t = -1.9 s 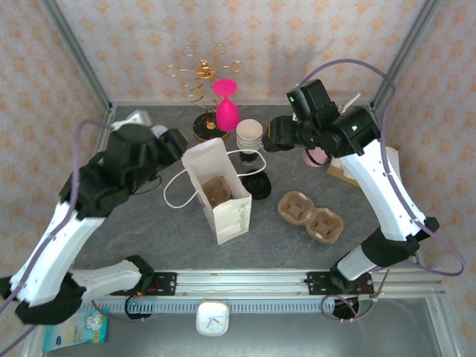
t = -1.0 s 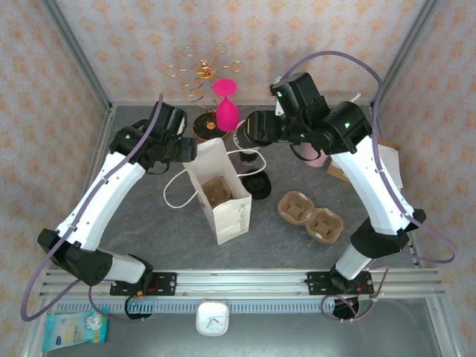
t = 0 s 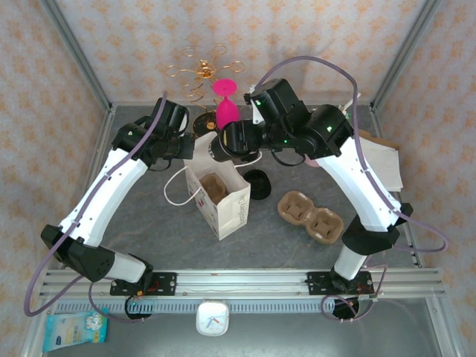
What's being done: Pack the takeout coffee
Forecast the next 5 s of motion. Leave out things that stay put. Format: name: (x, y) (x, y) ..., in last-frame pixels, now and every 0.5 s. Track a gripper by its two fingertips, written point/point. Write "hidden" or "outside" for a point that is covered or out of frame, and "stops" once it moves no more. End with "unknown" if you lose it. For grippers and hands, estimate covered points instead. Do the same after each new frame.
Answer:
white printed paper bag: (217, 187) (217, 184) (214, 187) (215, 187) (217, 188) (215, 190) (216, 192) (217, 195) (217, 197) stops
black lidded coffee cup: (223, 147) (217, 158) (221, 166) (223, 175) (225, 183) (231, 189) (234, 194) (235, 199) stops
brown pulp cup carrier: (217, 196) hidden hidden hidden (217, 197) (216, 199) (217, 201) (218, 203) (217, 205) stops
robot's left gripper: (185, 146)/(185, 146) (181, 143)/(181, 143) (180, 155)/(180, 155) (181, 154)/(182, 154) (181, 155)/(181, 155) (180, 160)/(181, 160) (181, 165)/(182, 165) (178, 171)/(182, 172) (176, 169)/(186, 171) (183, 176)/(184, 176) (183, 174)/(183, 174)
robot's right gripper: (231, 138)/(249, 136) (221, 151)/(239, 148) (225, 159)/(243, 156) (221, 167)/(239, 164) (223, 176)/(240, 172) (225, 183)/(242, 179) (228, 189)/(245, 185) (224, 194)/(241, 190) stops

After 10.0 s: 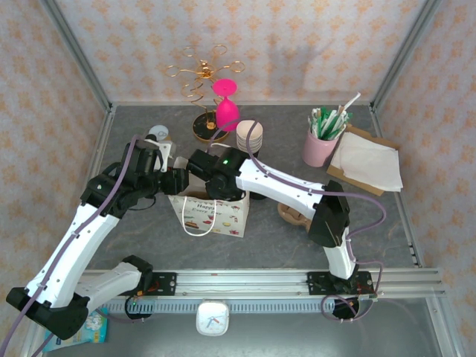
robot's right gripper: (218, 199)/(234, 193) (217, 198)/(233, 193) (216, 198)/(232, 193) (216, 198)/(232, 193) (216, 197)/(232, 192) (213, 196)/(232, 190) (212, 196)/(234, 189) (210, 196)/(234, 188) (209, 196)/(235, 187) (205, 190)/(235, 181) (199, 182)/(231, 174)

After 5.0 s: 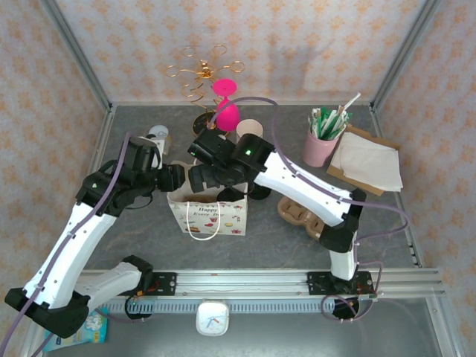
green wrapped straw: (321, 131) (321, 131) (321, 131) hidden (321, 131) (321, 131) (321, 129) (324, 123) (293, 116) (257, 138) (222, 166)
robot's left gripper: (166, 173)/(181, 173) (162, 161)/(178, 160) (168, 148)/(183, 147) (185, 136)/(199, 136) (191, 134)/(204, 134) (192, 131)/(205, 132) (192, 131)/(206, 132) (188, 129)/(202, 129) (171, 132)/(187, 131) (150, 143)/(168, 139) (147, 148)/(165, 143)
robot's right gripper: (199, 182)/(231, 174) (208, 158)/(242, 155) (261, 130)/(292, 137) (318, 116)/(346, 132) (312, 119)/(329, 127) (316, 118)/(325, 122) (320, 116)/(320, 116) (332, 104)/(332, 104) (316, 104)/(316, 104) (260, 123)/(260, 123) (237, 154)/(237, 154)

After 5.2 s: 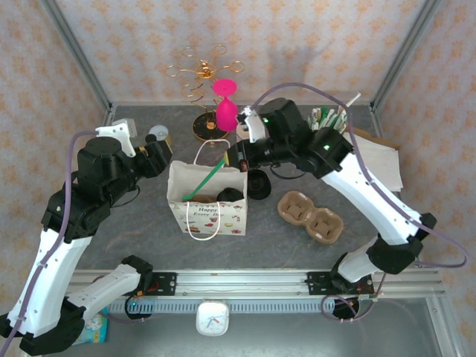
green wrapped straw: (207, 178) (218, 202) hidden hidden hidden hidden hidden hidden hidden hidden hidden
white paper napkin: (370, 161) (370, 161) (370, 161) (370, 161) (370, 161) (369, 161) (368, 160) (368, 155) (369, 148) (351, 126) (296, 120)
robot's left gripper: (148, 149)/(166, 144) (153, 149)/(171, 144) (162, 144)/(182, 141) (184, 136)/(204, 138) (190, 136)/(213, 142) (191, 136)/(215, 142) (190, 135)/(214, 142) (190, 135)/(214, 141) (185, 129)/(211, 136) (185, 119)/(210, 130) (204, 98)/(228, 121)
robot's right gripper: (226, 158)/(226, 158) (217, 157)/(236, 153) (284, 118)/(307, 128) (348, 129)/(367, 151) (361, 160)/(374, 184) (350, 171)/(353, 187) (351, 170)/(352, 176) (352, 171)/(352, 171) (366, 142)/(366, 142) (372, 105)/(372, 105) (289, 101)/(289, 101)

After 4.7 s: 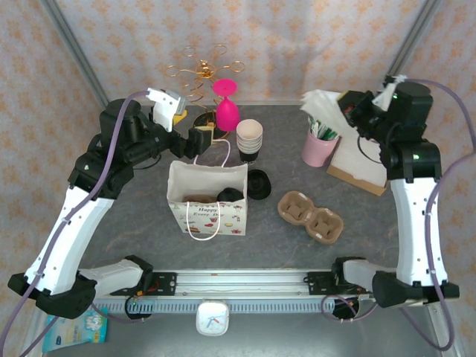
white paper napkin: (332, 113) (272, 125) (268, 123) (265, 121) (256, 112) (252, 108) (248, 105) (249, 108) (243, 107) (243, 108) (245, 110)
robot's left gripper: (185, 112)/(211, 128) (221, 99)/(242, 125) (235, 97)/(252, 121) (246, 112)/(251, 120) (240, 111)/(240, 111) (234, 95)/(234, 95) (227, 85)/(228, 86) (225, 88)/(225, 88) (225, 88)/(225, 88) (217, 87)/(225, 90) (189, 98)/(213, 112)
robot's right gripper: (340, 98)/(340, 98) (270, 102)/(270, 102) (264, 102)/(264, 102) (265, 99)/(265, 99) (264, 101)/(264, 101) (264, 109)/(269, 112) (269, 118)/(279, 114) (265, 138)/(283, 113) (243, 130)/(252, 115) (259, 102)/(259, 102) (261, 101)/(261, 101)

